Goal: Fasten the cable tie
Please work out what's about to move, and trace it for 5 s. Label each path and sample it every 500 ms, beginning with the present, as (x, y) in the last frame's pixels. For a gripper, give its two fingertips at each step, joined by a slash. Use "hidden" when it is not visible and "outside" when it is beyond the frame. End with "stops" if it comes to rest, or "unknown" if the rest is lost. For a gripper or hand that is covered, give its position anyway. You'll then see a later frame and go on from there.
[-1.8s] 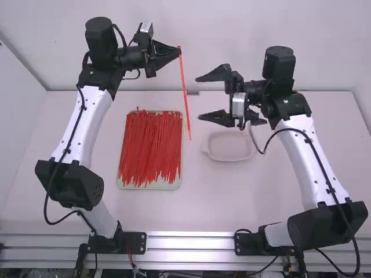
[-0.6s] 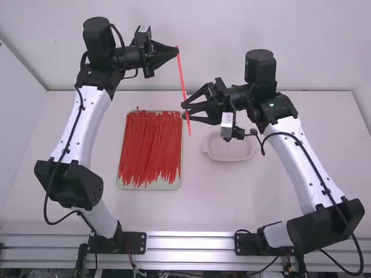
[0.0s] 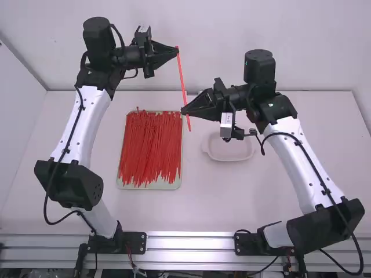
red cable tie: (183, 89) (182, 84) (183, 79) (183, 75) (183, 70) (182, 71) stops
robot's left gripper: (178, 51)/(178, 51) (178, 51)/(178, 51) (178, 56)/(178, 56) (178, 56)/(178, 56) (178, 55)/(178, 55) (179, 53)/(179, 53) (179, 57)/(179, 57) (179, 56)/(179, 56) (178, 56)/(178, 56) (178, 57)/(178, 57) (179, 61)/(179, 61)
robot's right gripper: (183, 113)/(183, 112) (182, 113)/(182, 113) (186, 106)/(186, 106) (176, 94)/(176, 94) (181, 74)/(181, 74) (177, 83)/(177, 83) (174, 80)/(174, 80) (175, 80)/(175, 80) (175, 79)/(175, 79) (175, 76)/(175, 76) (175, 70)/(175, 70)

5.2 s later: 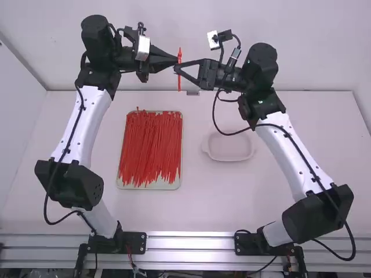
red cable tie: (179, 70) (183, 69) (184, 69) (184, 71) (185, 75) (187, 76) (189, 77) (191, 81) (192, 86) (194, 87) (196, 85)
robot's left gripper: (181, 61)/(181, 61) (184, 62)/(184, 62) (186, 63)/(186, 63) (186, 66)/(186, 66) (188, 70)/(188, 70) (194, 72)/(194, 72) (192, 71)/(192, 71) (193, 77)/(193, 77) (193, 92)/(193, 92) (191, 116)/(191, 116) (192, 116)/(192, 116)
robot's right gripper: (176, 67)/(176, 67) (178, 66)/(178, 66) (182, 64)/(182, 64) (190, 65)/(191, 64) (192, 62)/(193, 61) (192, 60)/(192, 60) (192, 59)/(192, 59) (190, 63)/(190, 63) (191, 63)/(191, 63) (193, 62)/(193, 62) (196, 58)/(197, 58)

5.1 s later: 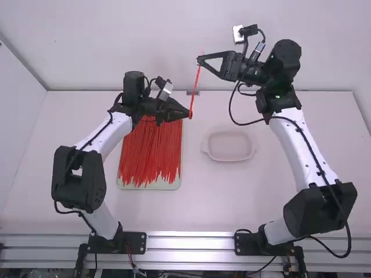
red cable tie: (196, 85) (194, 70) (189, 64) (188, 65) (223, 69) (234, 93) (232, 121) (231, 125) (230, 130) (229, 137) (232, 141)
robot's left gripper: (192, 114)/(192, 114) (192, 102)/(192, 102) (192, 96)/(192, 96) (193, 94)/(192, 97) (195, 89)/(192, 103) (190, 109)/(194, 116) (184, 111)/(189, 119) (184, 111)/(189, 119) (184, 111)/(189, 119) (184, 111)/(189, 119) (182, 111)/(186, 117)
robot's right gripper: (199, 59)/(200, 59) (210, 74)/(211, 75) (186, 87)/(187, 86) (186, 85)/(186, 85) (218, 85)/(218, 85) (231, 106)/(231, 106) (229, 132)/(229, 132) (224, 139)/(224, 139) (233, 137)/(233, 137) (228, 135)/(240, 137) (227, 134)/(248, 136)

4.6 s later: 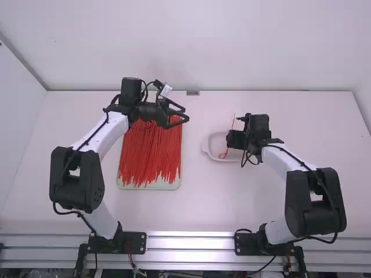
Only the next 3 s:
red cable tie: (229, 138) (232, 141) stops
robot's left gripper: (185, 110)/(189, 119) (178, 109)/(183, 115) (165, 104)/(176, 114) (151, 102)/(164, 112) (137, 108)/(148, 115) (125, 135)/(128, 135) (119, 151)/(119, 151)
robot's right gripper: (227, 137)/(243, 139) (227, 132)/(249, 135) (232, 130)/(257, 132) (260, 127)/(282, 128) (269, 133)/(282, 133) (269, 151)/(272, 151) (266, 159)/(266, 159)

